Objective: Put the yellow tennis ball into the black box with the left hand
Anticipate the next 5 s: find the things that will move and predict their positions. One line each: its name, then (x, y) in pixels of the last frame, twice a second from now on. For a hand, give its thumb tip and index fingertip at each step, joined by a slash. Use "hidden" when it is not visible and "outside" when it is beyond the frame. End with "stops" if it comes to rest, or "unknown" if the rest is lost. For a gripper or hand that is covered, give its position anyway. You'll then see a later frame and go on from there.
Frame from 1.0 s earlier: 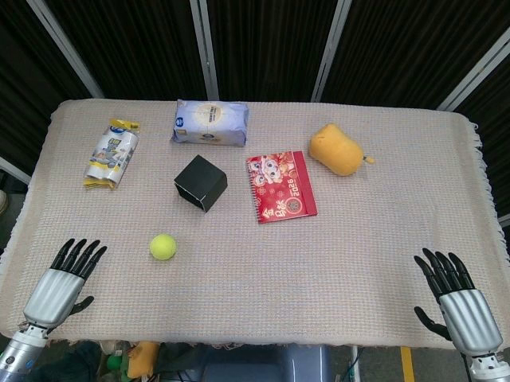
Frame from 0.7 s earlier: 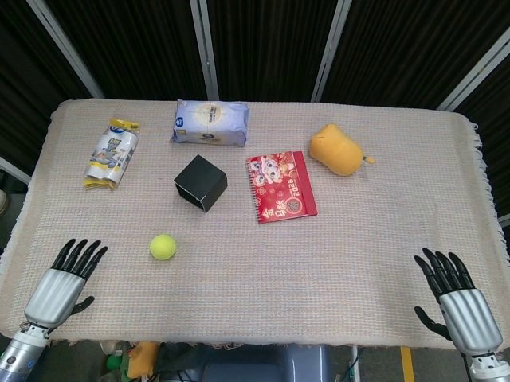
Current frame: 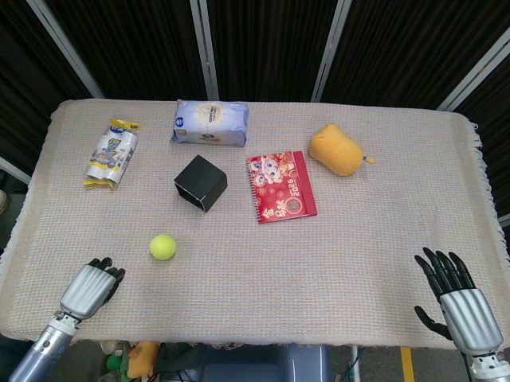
yellow tennis ball: (163, 247) (163, 247) (163, 247) (164, 244) (168, 236) (174, 226) (178, 213) (182, 204) (192, 192) hidden hidden
left robot hand: (117, 286)/(124, 271) (143, 292)/(150, 277) (149, 286)/(154, 275) (155, 278)/(159, 266) (159, 270)/(164, 256) (161, 260)/(167, 244) (165, 250)/(173, 231) (172, 243)/(181, 220) (176, 240)/(191, 210) (175, 242)/(193, 202) (163, 256)/(183, 216)
right robot hand: (417, 308)/(417, 257) (417, 307)/(418, 256) (421, 307)/(423, 255) (422, 306)/(425, 255) (424, 306)/(427, 254) (425, 306)/(428, 254) (426, 306)/(430, 254) (427, 306)/(432, 253) (429, 306)/(434, 253) (428, 306)/(434, 253) (425, 307)/(429, 255)

